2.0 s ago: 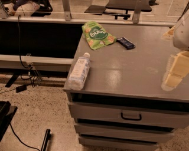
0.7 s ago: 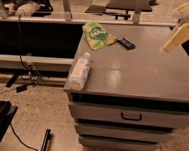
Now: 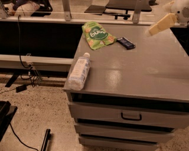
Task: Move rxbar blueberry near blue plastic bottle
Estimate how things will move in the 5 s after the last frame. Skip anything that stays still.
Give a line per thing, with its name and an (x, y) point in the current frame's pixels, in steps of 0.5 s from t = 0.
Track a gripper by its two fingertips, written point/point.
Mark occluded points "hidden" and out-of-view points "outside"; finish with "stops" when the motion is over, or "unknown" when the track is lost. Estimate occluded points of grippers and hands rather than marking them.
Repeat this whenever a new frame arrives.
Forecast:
robot gripper: (146, 34)/(163, 7) (142, 30)/(158, 3) (137, 29)/(153, 6) (133, 28)/(147, 13) (129, 28)/(142, 20) (127, 35)/(140, 28) (124, 42)/(137, 35) (123, 46)/(135, 40) (123, 49)/(134, 42) (122, 49)/(133, 43) (122, 48)/(131, 43)

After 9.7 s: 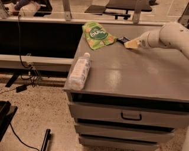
dark blue rxbar blueberry bar: (127, 43) (127, 43) (128, 39) (129, 35) (126, 35) (125, 37) (121, 44) (115, 51) (111, 54) (110, 57) (108, 60)
robot gripper: (125, 45)/(129, 42) (125, 45)/(129, 42) (127, 42)/(132, 38) (129, 38)/(134, 34) (126, 38)/(132, 33) (126, 40)/(131, 35) (122, 47)/(128, 41) (118, 55)/(123, 47) (115, 58)/(119, 50) (114, 61)/(118, 52) (112, 64)/(115, 55)

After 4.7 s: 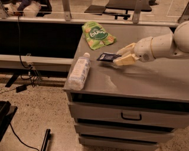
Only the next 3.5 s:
dark blue rxbar blueberry bar: (110, 58) (107, 61) (104, 65) (102, 68) (101, 68) (101, 68) stops
robot gripper: (114, 62)/(117, 53) (112, 65)/(114, 56) (109, 69)/(111, 59) (107, 72)/(108, 62) (106, 72)/(106, 61) (105, 72)/(105, 58) (111, 81)/(109, 49) (123, 82)/(122, 46)

